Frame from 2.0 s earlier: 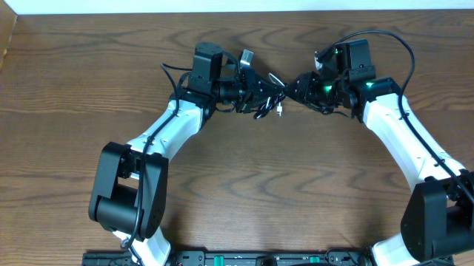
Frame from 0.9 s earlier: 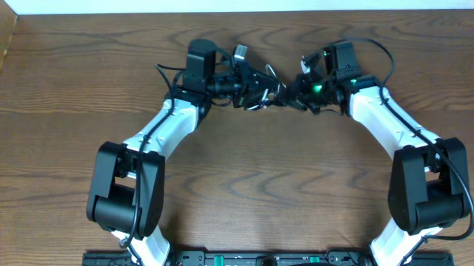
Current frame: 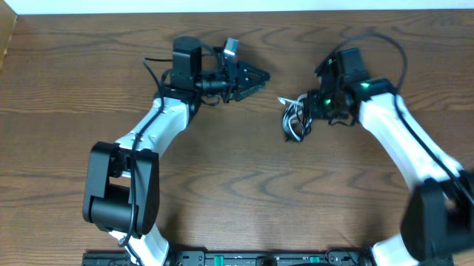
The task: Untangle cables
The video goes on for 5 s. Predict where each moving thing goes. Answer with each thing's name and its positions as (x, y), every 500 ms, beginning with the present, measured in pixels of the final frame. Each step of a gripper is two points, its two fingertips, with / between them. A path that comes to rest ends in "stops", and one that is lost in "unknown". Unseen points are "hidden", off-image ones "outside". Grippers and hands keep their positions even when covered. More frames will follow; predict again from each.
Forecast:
black cable: (296, 123) (310, 126) (311, 126) (313, 125) (315, 122) (313, 116) (306, 105) (303, 96) (289, 92) (278, 100) (290, 102)
white cable: (294, 114) (303, 112) (305, 111) (306, 112) (309, 111) (305, 107) (297, 99) (299, 92) (295, 90) (268, 96) (276, 101)
robot's left gripper: (266, 83)/(270, 77) (286, 93)/(293, 86) (294, 109)/(305, 102) (300, 104)/(316, 96) (307, 104)/(319, 99) (320, 118)/(321, 118) (292, 97)/(292, 96) (278, 88)/(278, 87) (268, 80)/(269, 80) (276, 80)/(276, 79) (291, 71)/(292, 70)
robot's right gripper: (307, 106)/(307, 106) (316, 98)/(316, 98) (315, 98)/(315, 98) (316, 98)/(316, 98) (319, 95)/(319, 95) (319, 92)/(319, 92) (349, 105)/(349, 105) (366, 94)/(366, 94) (370, 105)/(370, 105) (324, 94)/(342, 94) (306, 80)/(319, 79)

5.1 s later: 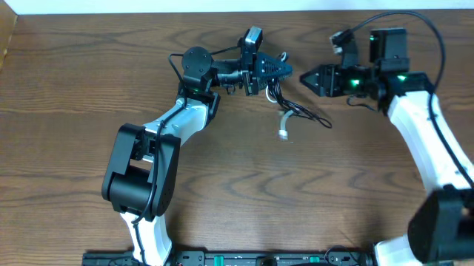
black cable: (293, 101) (295, 97) (293, 97) (296, 97) (298, 99) (300, 100) (295, 103) (278, 93) (274, 85) stops
white cable: (279, 101) (283, 100) (276, 94) (280, 94) (286, 97) (292, 100) (290, 102) (272, 93) (263, 84) stops
robot's left gripper: (291, 68)/(291, 67) (291, 61)/(291, 60) (294, 61)/(294, 60) (293, 63)/(293, 63) (274, 93)/(275, 92) (284, 103)/(285, 103) (289, 88)/(289, 88) (275, 54)/(276, 54) (274, 47)/(274, 46) stops
robot's right gripper: (298, 78)/(310, 78) (273, 83)/(281, 81) (261, 89)/(267, 87) (271, 90)/(271, 90) (294, 96)/(294, 96) (304, 61)/(304, 61) (336, 87)/(340, 89) (312, 79)/(331, 78) (281, 100)/(297, 88) (276, 103)/(288, 91) (271, 87)/(287, 66)

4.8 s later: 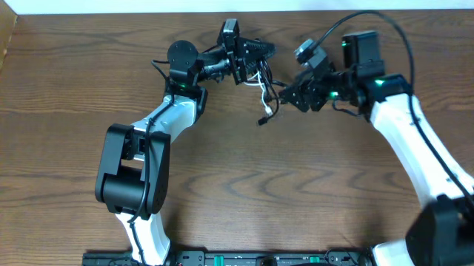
black cable: (270, 86) (280, 85) (288, 84) (289, 85) (290, 88) (292, 90) (286, 95) (298, 86) (299, 88) stops
white cable: (260, 84) (270, 89) (276, 86) (275, 87) (274, 92) (275, 96) (270, 98) (286, 82) (290, 85) (292, 85) (295, 86)
robot's left gripper: (273, 46)/(273, 45) (287, 51)/(287, 50) (287, 51)/(287, 49) (285, 56)/(285, 54) (287, 58)/(287, 57) (287, 59)/(287, 58) (285, 63)/(285, 53) (263, 63)/(264, 50) (257, 100)/(268, 82) (257, 98)/(280, 83) (272, 93)/(283, 83)
robot's right gripper: (280, 92)/(294, 77) (264, 88)/(280, 71) (276, 79)/(291, 69) (275, 86)/(294, 72) (278, 86)/(300, 72) (282, 72)/(287, 69) (290, 73)/(290, 73) (310, 68)/(310, 68) (313, 71)/(313, 71) stops

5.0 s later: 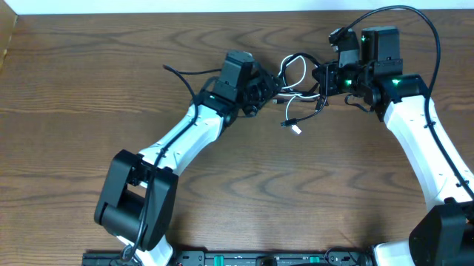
black cable: (302, 89) (304, 91) (300, 97) (295, 102) (299, 116) (295, 114) (299, 113) (307, 113) (315, 112) (310, 110) (305, 108)
white cable: (295, 86) (298, 89) (292, 87) (284, 87) (299, 105) (296, 104) (301, 103) (309, 102) (317, 102) (311, 100) (306, 98)
robot's left gripper: (272, 93)/(283, 83) (284, 96)/(286, 94) (272, 75)/(273, 75) (247, 55)/(248, 54) (193, 30)/(194, 29) (219, 80)/(230, 69) (251, 89)/(273, 78) (286, 108)/(307, 97) (297, 113)/(302, 109) (285, 101)/(286, 100) (291, 96)/(292, 95)
robot's right gripper: (314, 73)/(314, 73) (313, 77)/(313, 77) (320, 86)/(320, 86) (318, 91)/(318, 91) (331, 110)/(331, 110) (315, 105)/(315, 105) (328, 84)/(328, 84) (330, 93)/(330, 93) (333, 96)/(333, 96) (328, 93)/(328, 93) (318, 94)/(318, 94)

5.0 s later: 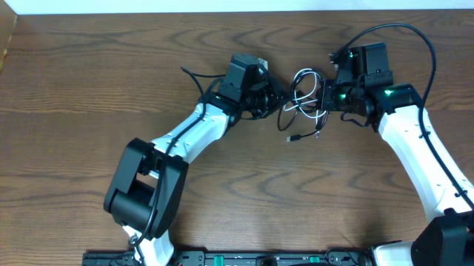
black cable: (305, 108) (297, 115) (295, 112) (298, 103) (306, 84) (308, 85) (311, 85) (304, 87) (291, 89) (293, 103) (297, 120)
white cable: (306, 98) (302, 103) (299, 100) (298, 92) (312, 76) (311, 77) (312, 76) (316, 82) (321, 93) (316, 92) (308, 88)
robot's left gripper: (291, 96)/(292, 95) (235, 58)/(235, 57) (209, 75)/(213, 71) (232, 86)/(243, 79) (256, 98)/(275, 88) (275, 111)/(293, 90) (298, 122)/(312, 101) (300, 112)/(301, 111) (236, 79)/(236, 78) (214, 91)/(223, 83) (225, 92)/(251, 79)
robot's right gripper: (318, 94)/(318, 94) (322, 102)/(322, 102) (321, 108)/(321, 108) (318, 81)/(318, 81) (328, 67)/(328, 67) (327, 67)/(327, 67) (326, 69)/(326, 69) (334, 82)/(334, 82) (357, 87)/(357, 87) (333, 81)/(333, 81) (320, 80)/(320, 80)

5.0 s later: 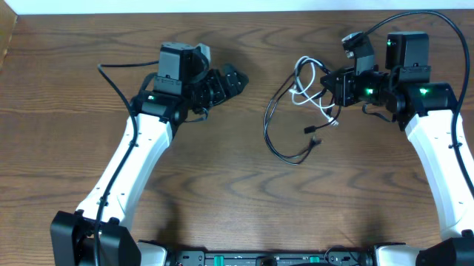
black cable: (298, 120) (291, 120) (290, 120) (290, 120) (284, 123) (269, 123) (266, 117) (272, 116) (271, 118) (270, 119) (275, 111)
white cable: (309, 87) (294, 93) (294, 95) (295, 96) (285, 98) (255, 106) (250, 101) (263, 93) (260, 95) (258, 97) (273, 89)
robot's left gripper: (223, 93)/(249, 79) (256, 89)/(280, 81) (263, 93)/(279, 87) (275, 90)/(284, 87) (273, 85)/(274, 85) (240, 102)/(241, 102) (273, 72)/(274, 72) (278, 73)/(279, 73) (279, 72)/(279, 71) (278, 71)/(279, 70) (286, 53)/(286, 52)
robot's right gripper: (321, 80)/(321, 80) (307, 83)/(307, 83) (304, 87)/(304, 87) (305, 89)/(305, 89) (315, 85)/(315, 85) (310, 76)/(329, 74) (286, 85)/(302, 82) (282, 73)/(294, 71) (271, 77)/(277, 77) (265, 81)/(270, 81) (267, 96)/(267, 96)

